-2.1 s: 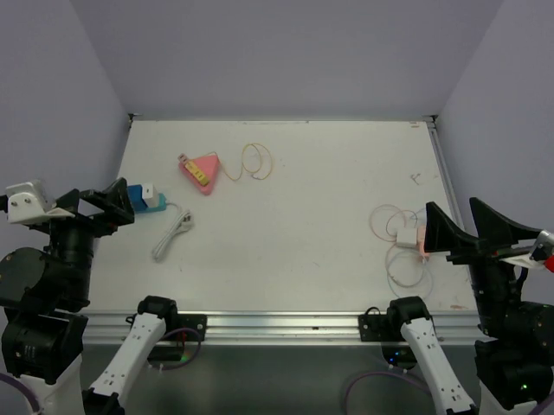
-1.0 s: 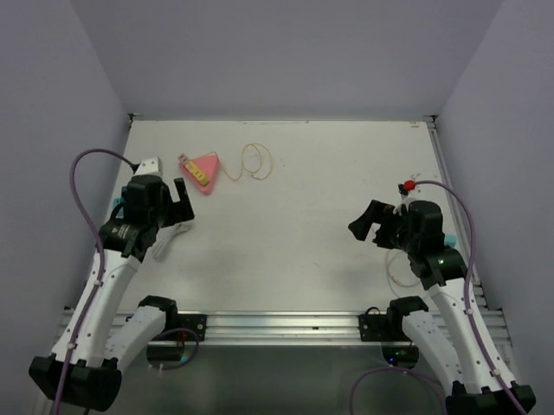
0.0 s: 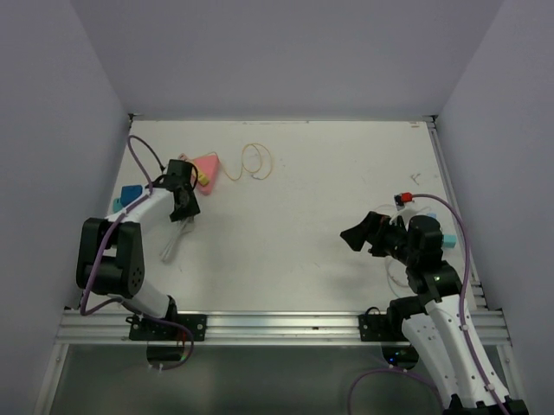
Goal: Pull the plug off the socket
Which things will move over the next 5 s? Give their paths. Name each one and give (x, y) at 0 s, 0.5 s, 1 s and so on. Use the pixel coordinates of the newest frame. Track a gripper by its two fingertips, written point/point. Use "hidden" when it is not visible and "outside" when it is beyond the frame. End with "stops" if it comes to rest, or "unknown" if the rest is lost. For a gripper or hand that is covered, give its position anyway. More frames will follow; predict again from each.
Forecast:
teal power strip: (139, 204) (154, 213) hidden (244, 237) stops
blue cube adapter: (132, 195) (146, 206) (207, 223) (242, 230) hidden (242, 232) stops
bundled white power cord: (177, 236) (208, 249) (266, 269) (289, 281) stops
robot's left gripper: (183, 218)/(194, 214) (221, 227)/(223, 227) (289, 251)/(292, 251) (303, 254)/(326, 260) (262, 213)/(292, 214) (215, 211)/(238, 209) (223, 223)/(241, 225) (227, 224)/(244, 226) (229, 228)/(246, 230) (231, 230)/(246, 231) (233, 231)/(247, 231)
robot's right gripper: (342, 233)/(364, 236) (342, 233)/(364, 236) (343, 234)/(365, 236) (354, 228)/(380, 228) (354, 224)/(380, 220) (308, 230)/(330, 220) (272, 236)/(287, 212) (258, 238)/(267, 212) (253, 244)/(258, 221) (255, 241)/(258, 226) (253, 239)/(256, 222)

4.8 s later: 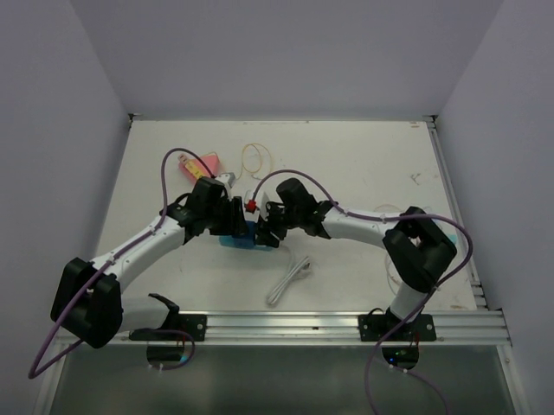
bundled white power cord: (289, 278) (289, 278) (289, 278) (289, 278) (289, 278) (289, 278) (289, 278) (289, 278) (289, 280) (289, 286) (287, 299)
robot's left gripper: (232, 231)/(247, 231) (233, 231)/(247, 230) (223, 230)/(246, 230) (204, 206)/(233, 208) (199, 209)/(229, 211) (202, 211)/(231, 213) (206, 219)/(235, 218) (192, 237)/(220, 230) (190, 248)/(216, 237) (202, 251)/(224, 238) (211, 248)/(228, 231)
robot's right gripper: (256, 242)/(259, 226) (253, 236)/(256, 219) (299, 189)/(313, 179) (335, 174)/(351, 172) (338, 164)/(362, 164) (316, 167)/(342, 165) (265, 235)/(285, 219) (239, 234)/(252, 208) (241, 247)/(249, 222) (246, 247)/(254, 230) (252, 249)/(265, 237)

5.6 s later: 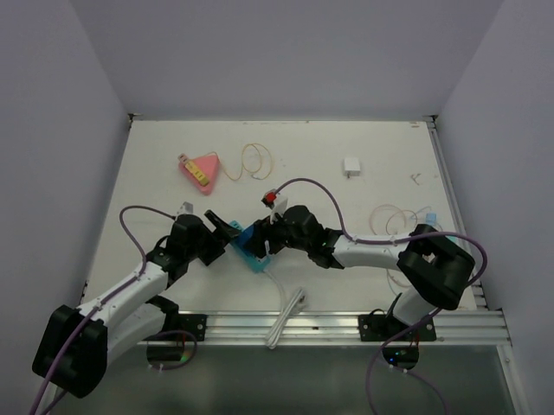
teal power strip: (248, 246) (243, 250) (241, 251) (239, 246) (236, 240) (236, 239) (240, 237) (245, 233) (249, 227) (244, 224) (237, 224)
blue cube adapter: (250, 239) (246, 241) (245, 241) (244, 238) (241, 236) (241, 235) (246, 233) (250, 228) (255, 218) (251, 217) (246, 217)
bundled white power cord: (286, 315) (284, 316) (284, 316) (279, 315) (272, 313) (270, 313) (270, 315) (269, 313) (267, 306) (266, 304) (264, 303)
robot's left gripper: (224, 249)/(240, 232) (228, 242)/(238, 230) (228, 239)/(235, 232) (226, 236)/(232, 231) (226, 224)/(233, 221) (227, 223)/(235, 220) (230, 221)/(237, 218) (232, 219)/(239, 216) (236, 211)/(244, 207) (228, 209)/(236, 205) (227, 209)/(235, 206)
robot's right gripper: (244, 246)/(258, 236) (238, 248)/(251, 240) (239, 245)/(251, 239) (237, 247)/(249, 241) (230, 247)/(247, 239) (235, 247)/(247, 242) (242, 243)/(254, 237) (246, 240)/(258, 234) (252, 231)/(263, 225) (249, 231)/(263, 224) (245, 229)/(260, 221)

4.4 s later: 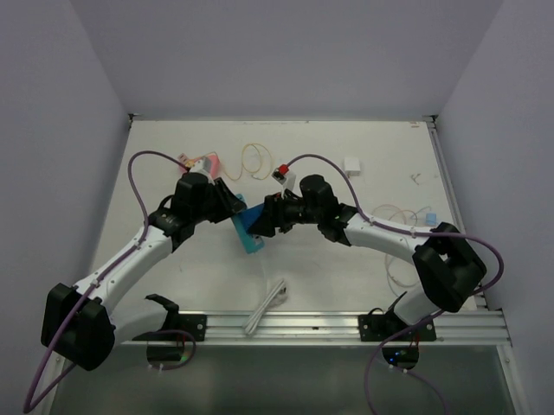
teal power strip: (246, 224) (236, 224) (237, 224) (238, 225) (242, 229) (251, 228) (221, 233) (221, 221) (231, 221) (234, 225) (235, 226)
blue cube adapter: (253, 217) (246, 217) (246, 218) (246, 220) (250, 224) (258, 223) (278, 216) (296, 202) hidden hidden hidden
bundled white power cord: (267, 304) (264, 303) (264, 303) (264, 303) (264, 307) (263, 308) (252, 301) (246, 297) (244, 299) stops
robot's left gripper: (235, 208)/(243, 204) (226, 209)/(234, 206) (229, 210)/(237, 207) (230, 210)/(237, 207) (229, 213)/(237, 211) (238, 213)/(246, 210) (207, 216)/(217, 213) (209, 201)/(219, 198) (227, 201)/(235, 200) (231, 211)/(238, 209) (231, 210)/(238, 209)
robot's right gripper: (249, 230)/(261, 223) (246, 232)/(261, 224) (239, 222)/(255, 212) (237, 229)/(249, 221) (241, 231)/(252, 225) (252, 231)/(264, 225) (277, 215)/(289, 210) (288, 212)/(302, 208) (303, 187)/(321, 183) (306, 155)/(323, 153) (308, 160)/(326, 158)

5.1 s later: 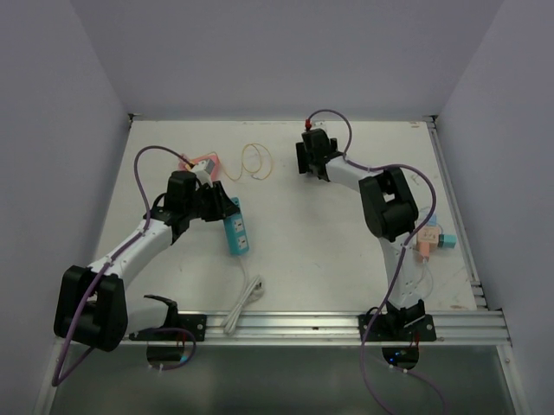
teal power strip: (235, 226) (234, 226) (236, 228) (249, 228) (252, 229) (252, 229) hidden hidden (313, 168) stops
blue cube adapter: hidden hidden (318, 159) (318, 159) (318, 159) (318, 159) (318, 159) (318, 159) (325, 157) (329, 156) hidden
bundled white power cord: (244, 303) (244, 303) (244, 303) (243, 300) (242, 299) (242, 299) (252, 274) (269, 230) (288, 195) (293, 187) (293, 187)
robot's left gripper: (231, 210)/(238, 209) (230, 210)/(237, 209) (230, 211)/(237, 209) (252, 211)/(258, 208) (242, 208)/(263, 202) (182, 184)/(208, 173) (149, 206)/(176, 191) (146, 206)/(173, 191) (149, 206)/(176, 191) (152, 206)/(179, 192) (166, 207)/(192, 194)
robot's right gripper: (307, 166)/(329, 163) (309, 179)/(334, 176) (284, 197)/(310, 191) (268, 249)/(290, 235) (252, 273)/(269, 251) (242, 305)/(246, 277) (244, 291)/(244, 288) (262, 235)/(264, 233) (289, 197)/(291, 197) (284, 190)/(301, 186) (290, 189)/(314, 182)

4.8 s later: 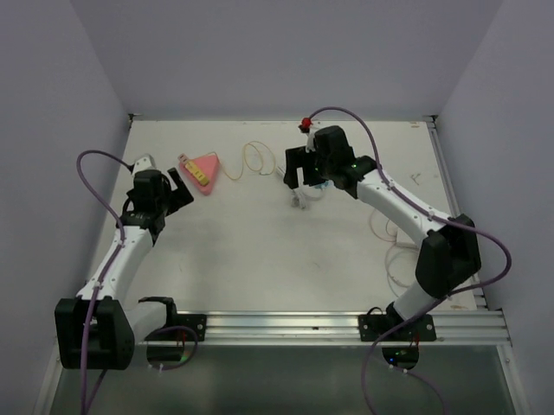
pink triangular socket: (202, 172) (202, 172) (202, 172) (202, 179) (219, 207) (245, 224) (256, 226) (260, 227) (268, 226) (277, 226) (285, 226)
yellow plug adapter: (197, 173) (197, 173) (197, 173) (196, 182) (210, 210) (234, 229) (245, 229) (250, 229) (258, 230) (268, 231) (276, 231)
small pink charger plug: (183, 160) hidden hidden hidden hidden (232, 207) (241, 208) (246, 208) (253, 210) (263, 210) (272, 210)
thin yellow cable: (250, 160) (250, 160) (250, 160) (251, 161) (253, 170) (257, 180) (274, 184) (276, 185) stops
robot's left gripper: (160, 206)/(187, 193) (173, 192)/(196, 177) (185, 181)/(203, 168) (194, 183)/(200, 178) (207, 213)/(213, 209) (232, 232)/(239, 229) (243, 234)/(250, 231) (249, 235)/(256, 231) (248, 238)/(263, 228) (257, 237)/(274, 225) (267, 242)/(284, 230)
robot's right gripper: (285, 181)/(309, 174) (299, 210)/(323, 202) (304, 219)/(328, 211) (305, 222)/(328, 214) (295, 225)/(316, 219) (270, 241)/(288, 241) (262, 233)/(276, 237) (256, 227)/(265, 229) (263, 228)/(268, 229) (277, 224)/(285, 224) (287, 225)/(295, 226)

